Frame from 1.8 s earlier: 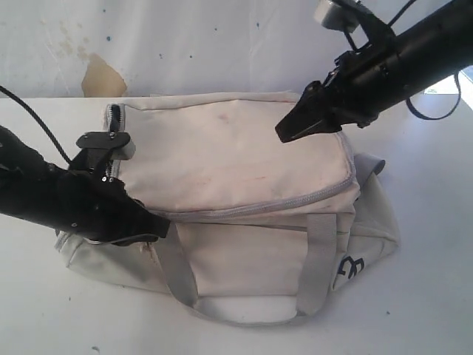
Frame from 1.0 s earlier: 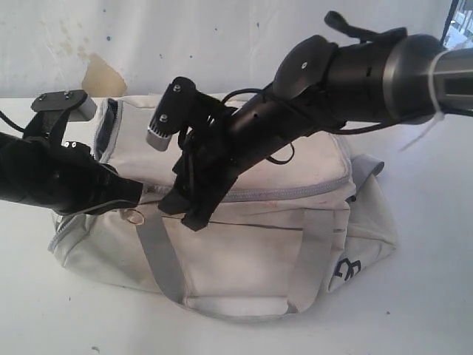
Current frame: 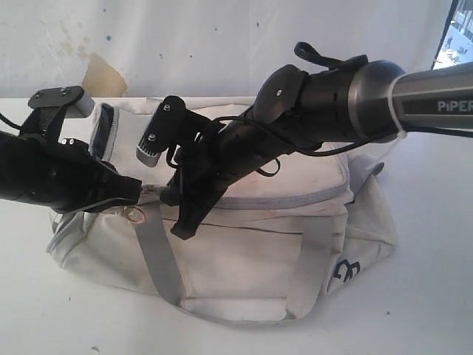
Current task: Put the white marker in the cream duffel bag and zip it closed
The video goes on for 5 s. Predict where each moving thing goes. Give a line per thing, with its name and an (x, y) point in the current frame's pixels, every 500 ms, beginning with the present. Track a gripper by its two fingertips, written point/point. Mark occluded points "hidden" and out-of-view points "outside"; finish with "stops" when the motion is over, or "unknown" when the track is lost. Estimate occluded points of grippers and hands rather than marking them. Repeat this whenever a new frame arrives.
cream duffel bag: (231, 206) (225, 210) (224, 211) (222, 212) (222, 212) (222, 212) (222, 212) (220, 214) (224, 213) (223, 214) (219, 215)
robot's left gripper: (138, 196)/(139, 196) (99, 196)/(100, 196) (96, 207)/(98, 207) (127, 209)/(128, 209) (131, 177)/(132, 177) (130, 180)/(131, 180) (136, 186)/(137, 186) (146, 168)/(147, 167) (131, 181)/(132, 181) (143, 177)/(144, 177) (154, 177)/(156, 176)
robot's right gripper: (163, 200)/(165, 195) (164, 203)/(165, 201) (161, 203)/(162, 201) (163, 197)/(164, 195) (161, 210)/(165, 201) (157, 215)/(179, 179) (193, 222)/(206, 198) (193, 209)/(195, 206) (223, 206)/(225, 204) (218, 208)/(219, 206) (187, 208)/(188, 206)

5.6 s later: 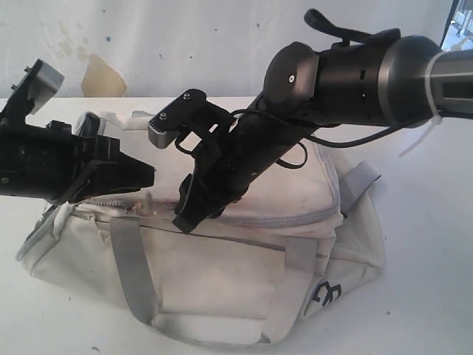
robot's left gripper: (146, 182)/(158, 178) (127, 213)/(145, 212) (44, 197)/(76, 230) (101, 197)/(113, 241) (118, 201)/(123, 243) (132, 183)/(132, 220) (121, 151)/(133, 200) (83, 210)/(95, 243) (91, 249)/(139, 263) (117, 246)/(163, 237) (125, 246)/(169, 236)
robot's right gripper: (176, 217)/(192, 198) (180, 223)/(195, 203) (184, 225)/(201, 202) (181, 215)/(199, 193) (179, 205)/(197, 183) (177, 196)/(196, 175) (178, 198)/(196, 176) (179, 205)/(198, 184) (193, 195)/(218, 183) (204, 195)/(230, 185) (204, 194)/(230, 183)

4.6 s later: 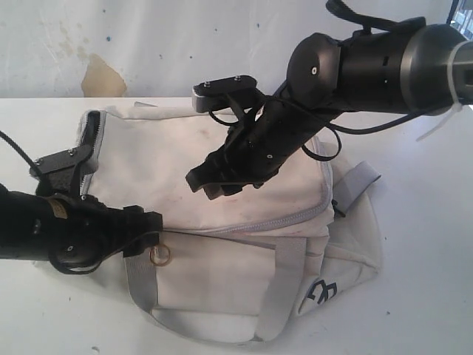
robot's left gripper: (119, 248)/(165, 238) (129, 254)/(170, 245) (139, 246)/(179, 234) (156, 238)/(164, 235) (157, 245)/(158, 245) (154, 236)/(154, 236) (142, 232)/(142, 232) (138, 231)/(138, 232) (96, 235)/(96, 235) (57, 213)/(57, 213) (51, 173)/(52, 174)
robot's right gripper: (204, 195)/(230, 185) (203, 191)/(229, 181) (203, 189)/(229, 179) (203, 189)/(229, 179) (209, 195)/(234, 184) (216, 207)/(234, 187) (184, 218)/(208, 182) (184, 213)/(188, 207) (203, 220)/(204, 218) (206, 215)/(207, 213) (202, 198)/(203, 196)

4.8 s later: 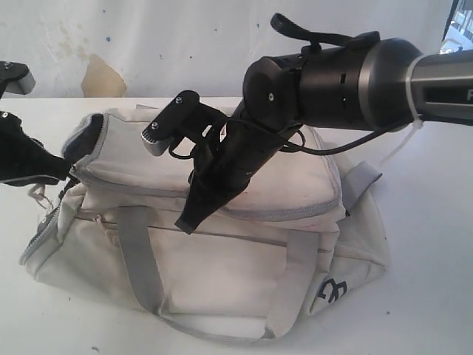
cream duffel bag: (210, 217) (207, 217) (206, 217) (206, 217) (206, 217) (205, 218) (203, 220) (201, 222) (200, 222) (200, 225) (199, 227)
robot's left gripper: (53, 178)/(54, 178) (56, 178)/(57, 178) (73, 187)/(73, 187) (51, 178)/(52, 178) (50, 176)/(50, 176) (50, 174)/(50, 174) (37, 168)/(37, 168) (43, 176)/(43, 176) (44, 182)/(44, 182) (51, 190)/(51, 191) (34, 179)/(35, 180)
robot's right gripper: (205, 205)/(207, 203) (178, 216)/(198, 190) (128, 211)/(157, 173) (83, 195)/(117, 155) (58, 192)/(89, 156) (75, 189)/(78, 186) (71, 193)/(74, 189) (58, 210)/(86, 184) (68, 200)/(75, 194) (62, 211)/(81, 195) (70, 208)/(73, 205)

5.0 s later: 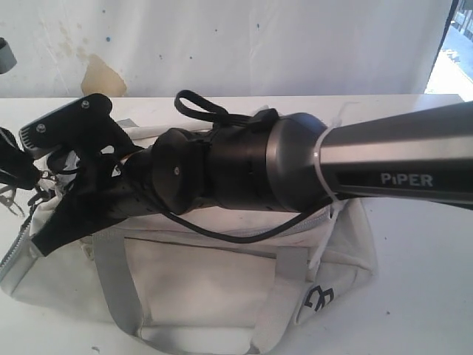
robot's left gripper: (34, 179)/(35, 180) (18, 185)/(18, 185) (25, 182)/(25, 182) (45, 190)/(46, 190) (44, 184)/(44, 184) (50, 186)/(50, 186) (21, 174)/(27, 179) (60, 220)/(88, 238) (67, 226)/(97, 239) (92, 224)/(117, 239) (105, 227)/(116, 236)
robot's right gripper: (70, 208)/(73, 205) (70, 211)/(74, 208) (73, 207)/(77, 203) (78, 208)/(81, 206) (82, 203)/(86, 200) (91, 200)/(95, 198) (108, 208)/(112, 206) (105, 202)/(109, 200) stops

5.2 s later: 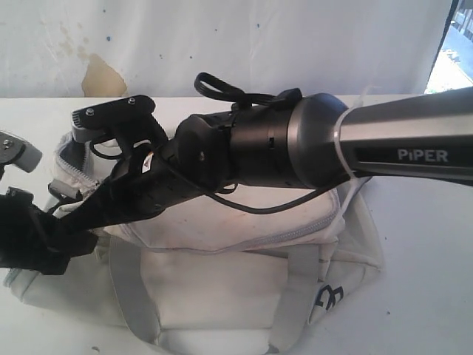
cream duffel bag: (204, 230) (206, 233) (205, 231) (205, 231) (205, 232) (205, 234) (203, 238) (203, 238) (203, 238) (200, 240) (198, 241)
robot's left gripper: (90, 235)/(102, 243) (72, 209)/(86, 210) (39, 183)/(53, 175) (43, 182)/(56, 172) (40, 167)/(54, 161) (30, 221)/(43, 217) (25, 284)/(39, 281) (30, 270)/(44, 266) (31, 268)/(46, 263) (26, 232)/(41, 224) (15, 217)/(31, 206)
robot's right gripper: (108, 203)/(112, 201) (115, 217)/(119, 215) (106, 208)/(109, 205) (110, 217)/(112, 214) (87, 229)/(129, 191) (88, 224)/(129, 207) (81, 243)/(125, 230) (62, 275)/(93, 239) (65, 271)/(88, 234) (77, 257)/(79, 253) (83, 258)/(85, 255)

